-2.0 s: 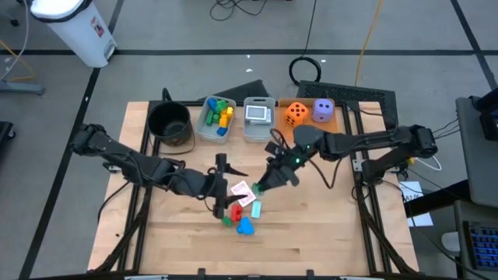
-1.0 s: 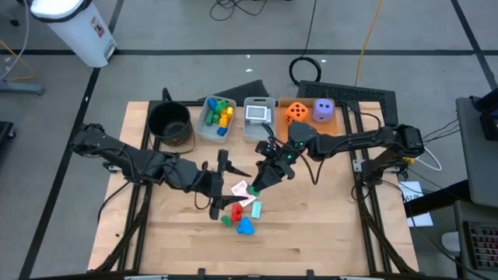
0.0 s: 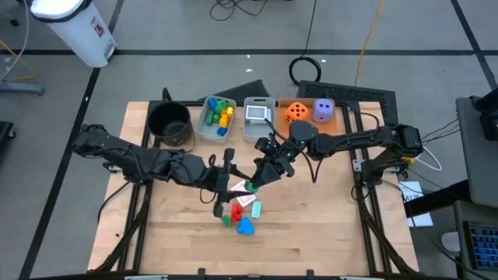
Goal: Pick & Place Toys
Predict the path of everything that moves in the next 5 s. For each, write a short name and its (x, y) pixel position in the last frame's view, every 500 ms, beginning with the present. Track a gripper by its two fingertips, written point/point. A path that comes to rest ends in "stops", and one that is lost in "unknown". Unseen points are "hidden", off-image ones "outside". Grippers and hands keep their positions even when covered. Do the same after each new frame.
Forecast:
green toy block: (251, 187) (251, 187) (247, 182) (233, 156) (252, 144) (259, 139) (261, 134) stops
robot's left gripper: (257, 180)/(254, 192) (256, 183)/(254, 191) (251, 179)/(250, 186) (236, 153)/(236, 159) (258, 140)/(258, 142) (263, 134)/(263, 136) (264, 129)/(264, 130) (264, 128)/(265, 130) stops
robot's right gripper: (253, 186)/(250, 186) (253, 186)/(250, 186) (256, 172)/(248, 172) (264, 139)/(257, 131) (261, 144)/(265, 127) (261, 149)/(265, 132) (260, 145)/(266, 128) (258, 140)/(265, 123) (258, 139)/(265, 123) (260, 136)/(264, 127) (260, 135)/(264, 127)

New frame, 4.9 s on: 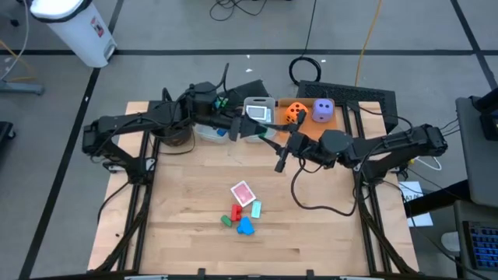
green toy block: (262, 131) (265, 127) (279, 126) (281, 134) (272, 144) (262, 152) (260, 152) (260, 150) (254, 150) (227, 121) (223, 103)
robot's left gripper: (266, 127)/(267, 130) (266, 118)/(267, 125) (262, 100)/(263, 106) (265, 117)/(264, 131) (267, 138)/(266, 155) (265, 143)/(264, 160) (264, 147)/(263, 158) (264, 147)/(264, 155) (257, 146)/(258, 153) (227, 120)/(229, 126) (226, 102)/(228, 108)
robot's right gripper: (260, 135)/(264, 127) (263, 133)/(267, 125) (280, 127)/(285, 119) (282, 142)/(282, 135) (275, 148)/(273, 143) (265, 152)/(262, 148) (262, 151)/(260, 147) (262, 149)/(260, 145) (264, 137)/(260, 130) (278, 118)/(276, 111) (280, 118)/(282, 110)

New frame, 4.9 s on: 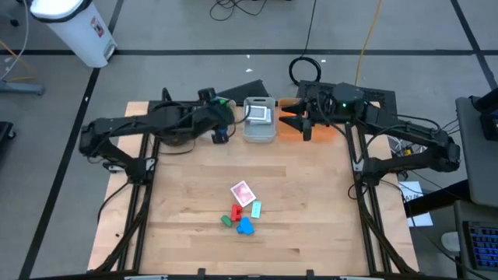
robot's left gripper: (227, 105)/(228, 111) (227, 104)/(228, 109) (226, 102)/(227, 107) (211, 96)/(213, 101) (214, 98)/(216, 103) (213, 100)/(215, 104) (211, 110)/(214, 114) (210, 117)/(213, 121) (211, 117)/(214, 122) (211, 117)/(214, 123) (211, 117)/(215, 126)
robot's right gripper: (279, 118)/(281, 110) (283, 110)/(286, 102) (285, 100)/(291, 93) (287, 96)/(293, 90) stops

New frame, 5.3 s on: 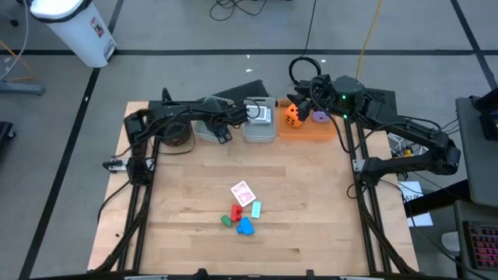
robot's left gripper: (211, 116)/(216, 127) (235, 97)/(242, 105) (242, 110)/(246, 119) (247, 155)/(251, 164) (224, 198)/(226, 210) (212, 209)/(210, 223) (223, 217)/(220, 230) (228, 211)/(225, 224) stops
robot's right gripper: (288, 95)/(294, 89) (288, 95)/(294, 89) (283, 107)/(288, 100) (276, 155)/(276, 149) (268, 177)/(269, 170) (247, 196)/(250, 187) (262, 182)/(265, 174) (271, 180)/(274, 173) stops

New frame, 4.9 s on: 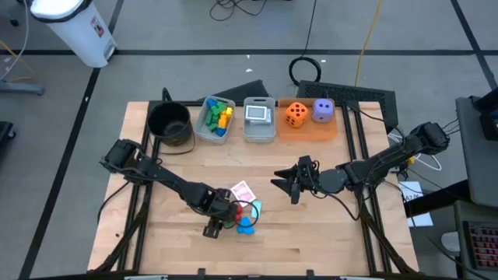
narrow green toy block: (229, 222) (229, 217) (223, 191) (230, 167) (235, 165) (238, 168) (241, 169) (242, 170) (242, 171) (241, 172) (249, 165)
robot's left gripper: (227, 213)/(223, 225) (224, 214)/(223, 219) (220, 189)/(220, 193) (226, 164)/(227, 168) (232, 160)/(232, 165) (238, 165)/(238, 170) (241, 165)/(241, 170) (241, 167)/(241, 172) (241, 167)/(241, 172) (241, 164)/(242, 178) (236, 158)/(237, 170)
robot's right gripper: (271, 181)/(274, 174) (271, 181)/(274, 174) (270, 181)/(273, 174) (252, 187)/(255, 175) (241, 174)/(246, 162) (239, 172)/(244, 160) (240, 175)/(244, 163) (241, 175)/(245, 164) (242, 171)/(244, 167) (242, 173)/(243, 171) (257, 162)/(257, 159)

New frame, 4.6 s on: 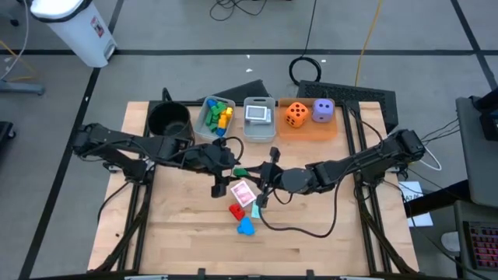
narrow green toy block: (241, 172) (251, 164) (261, 156) (270, 149) (277, 149) (275, 154) (273, 159) (269, 160) (268, 157) stops
robot's left gripper: (241, 164)/(241, 178) (240, 153)/(241, 161) (260, 145)/(265, 139) (273, 139)/(272, 137) (277, 126)/(274, 131) (274, 142)/(272, 146) (268, 144)/(267, 150) (268, 147)/(268, 153) (271, 154)/(270, 159) stops
robot's right gripper: (243, 173)/(244, 170) (260, 159)/(260, 157) (269, 153)/(269, 151) (273, 149)/(273, 147) (279, 147)/(280, 145) (276, 155)/(276, 152) (275, 159)/(275, 156) (271, 160)/(270, 158) (269, 157)/(269, 154) stops

